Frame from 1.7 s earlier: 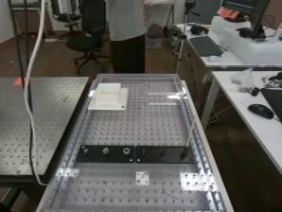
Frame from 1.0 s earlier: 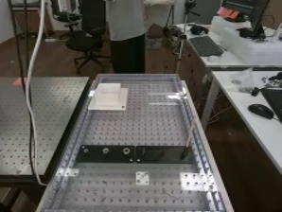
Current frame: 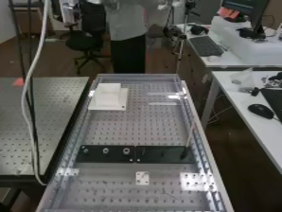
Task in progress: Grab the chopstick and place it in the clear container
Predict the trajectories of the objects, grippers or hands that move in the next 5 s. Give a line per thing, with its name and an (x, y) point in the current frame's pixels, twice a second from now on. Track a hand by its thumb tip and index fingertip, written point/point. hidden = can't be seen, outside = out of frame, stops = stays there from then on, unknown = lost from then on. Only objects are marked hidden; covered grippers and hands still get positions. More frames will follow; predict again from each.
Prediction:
five-fingered robot hand: outside outside (143, 41)/(181, 50) (157, 63)/(192, 78) (169, 79)/(201, 93) (177, 91)/(207, 104) (181, 102)/(212, 115) (183, 110)/(210, 121) (185, 114)/(207, 124) (187, 117)/(205, 123) (189, 118)/(203, 122)
human hand in black glove on the left: outside outside (157, 5)/(164, 8) (161, 10)/(169, 14) (164, 14)/(172, 19) (168, 19)/(176, 25) (171, 23)/(179, 30) (173, 26)/(181, 32) (174, 27)/(182, 32) stops

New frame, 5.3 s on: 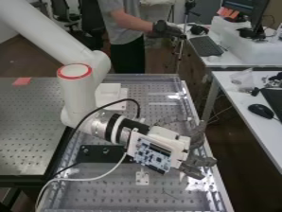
wooden chopstick: (190, 134) (190, 134) (190, 134) (190, 134) (191, 134) (191, 133) (191, 129) (191, 124) (190, 112) (185, 71) (175, 47)
five-fingered robot hand: (191, 119)/(203, 122) (191, 119)/(202, 122) (191, 119)/(202, 121) (192, 123)/(203, 124) (194, 125)/(201, 125) (194, 124)/(202, 124) (194, 118)/(202, 118) (194, 112)/(201, 111) (192, 99)/(199, 98) (184, 58)/(192, 57) (174, 35)/(182, 33)
human hand in black glove on the left: (175, 27)/(182, 32) (176, 28)/(183, 32) (176, 28)/(183, 32) (177, 29)/(183, 33) (178, 31)/(183, 33) (178, 30)/(183, 32) (178, 25)/(182, 28) (177, 21)/(182, 24) (177, 17)/(182, 20) outside outside

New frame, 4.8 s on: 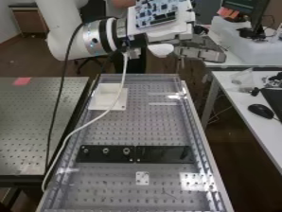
wooden chopstick: (182, 47) (165, 48) (158, 60) (155, 71) (158, 73) (163, 73) (162, 90) (162, 97) stops
five-fingered robot hand: (180, 33)/(188, 32) (166, 38)/(173, 35) (161, 51)/(167, 50) (160, 61)/(167, 61) (164, 64)/(170, 64) (169, 66)/(174, 66) (166, 72)/(177, 74) (163, 76)/(178, 79) (167, 70)/(186, 74) (170, 50)/(196, 53) (167, 25)/(202, 24)
human hand in black glove on the left: outside outside (162, 6)/(167, 7) (165, 8)/(170, 10) (167, 9)/(172, 11) (168, 10)/(173, 11) (166, 12)/(172, 14) (165, 11)/(172, 15) outside outside outside

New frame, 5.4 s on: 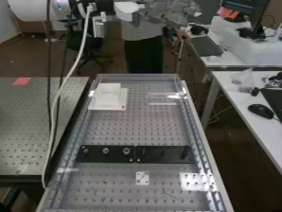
five-fingered robot hand: (159, 11)/(197, 5) (176, 11)/(216, 6) (185, 11)/(224, 6) (187, 10)/(225, 5) (187, 10)/(225, 5) (186, 9)/(224, 4) (185, 8)/(223, 3) (186, 8)/(223, 3) (185, 7)/(222, 3) (185, 7)/(220, 3) (183, 6)/(218, 2)
bare human hand on the right: (181, 41)/(189, 38) (195, 49)/(206, 48) (195, 48)/(206, 47) (195, 48)/(205, 48) (195, 48)/(206, 47) (196, 48)/(206, 47) (197, 48)/(207, 46) (197, 48)/(207, 46) (178, 47)/(184, 51) (164, 46)/(165, 56) (163, 46)/(164, 56)

